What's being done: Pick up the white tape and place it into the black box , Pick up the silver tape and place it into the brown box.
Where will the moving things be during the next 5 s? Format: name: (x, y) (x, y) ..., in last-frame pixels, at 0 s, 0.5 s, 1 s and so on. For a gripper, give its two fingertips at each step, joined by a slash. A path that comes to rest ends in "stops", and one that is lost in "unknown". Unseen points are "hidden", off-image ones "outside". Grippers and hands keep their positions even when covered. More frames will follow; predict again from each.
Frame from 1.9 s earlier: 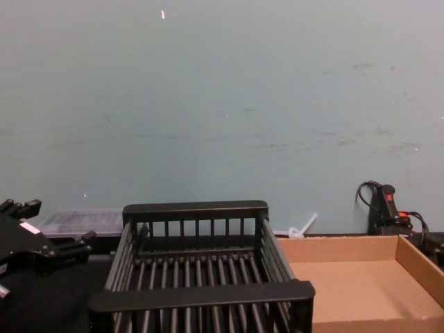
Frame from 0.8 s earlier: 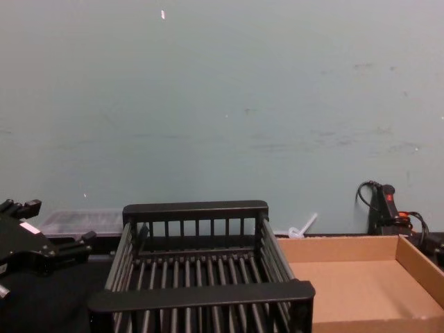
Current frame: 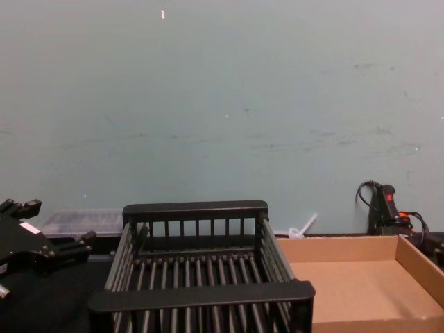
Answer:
robot's right gripper: (431, 235)/outside (431, 235)/outside (429, 234)/outside (420, 243)/outside (402, 281)/outside outside/(439, 312) outside outside outside outside outside

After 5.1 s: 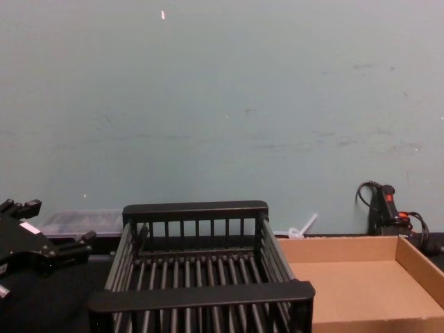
silver tape roll: hidden hidden hidden (388, 310) (384, 269) (367, 246) (355, 237) (350, 250) (348, 257) (347, 263) (347, 272)
robot's right gripper: outside outside outside (396, 285)/(403, 281) (397, 231)/(404, 227) (378, 210)/(385, 207) (363, 214)/(370, 212) (358, 229)/(365, 226) (355, 237)/(362, 235) (353, 237)/(363, 234) (341, 240)/(372, 230)

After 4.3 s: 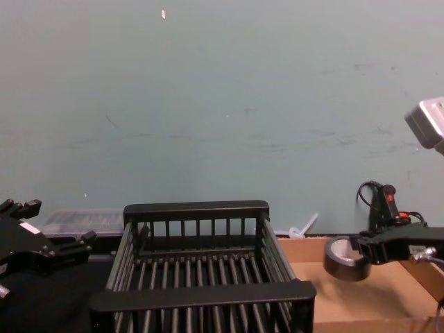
silver tape roll: (347, 259) (347, 268) (346, 278) (346, 285) stops
robot's right gripper: (355, 237)/(362, 235) (345, 239)/(368, 231) (337, 242)/(378, 228) (336, 242)/(378, 228) (344, 233)/(386, 218) (360, 239)/(402, 219) (375, 285)/(417, 258) outside/(379, 302) outside/(310, 319) outside outside

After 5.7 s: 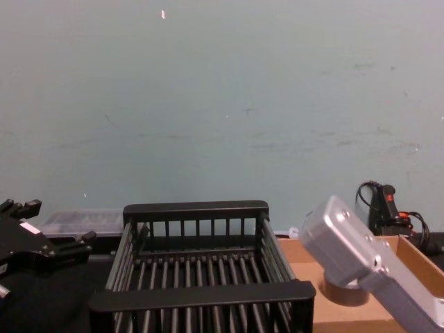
white tape roll: hidden hidden hidden hidden hidden hidden hidden hidden hidden (244, 243) (241, 226)
robot's right gripper: outside outside outside outside outside outside outside outside (242, 304)/(245, 298) (256, 228)/(260, 224) (259, 187)/(264, 184)

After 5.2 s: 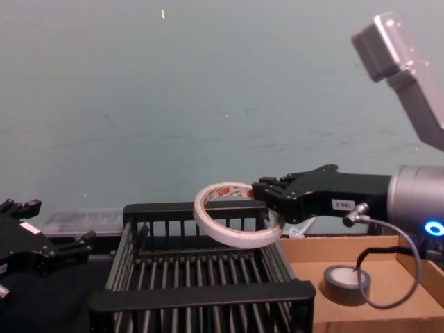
white tape roll: (239, 215) (232, 225) (227, 233) (226, 261) (230, 296) stops
robot's right gripper: (257, 184)/(262, 182) (250, 199)/(254, 196) (242, 213)/(247, 211) (239, 213)/(248, 209) (228, 218)/(256, 205) (222, 221)/(262, 202) (225, 220)/(265, 202) (254, 198)/(295, 183) (319, 199)/(364, 186) (360, 226)/(409, 215) (366, 234)/(415, 223)

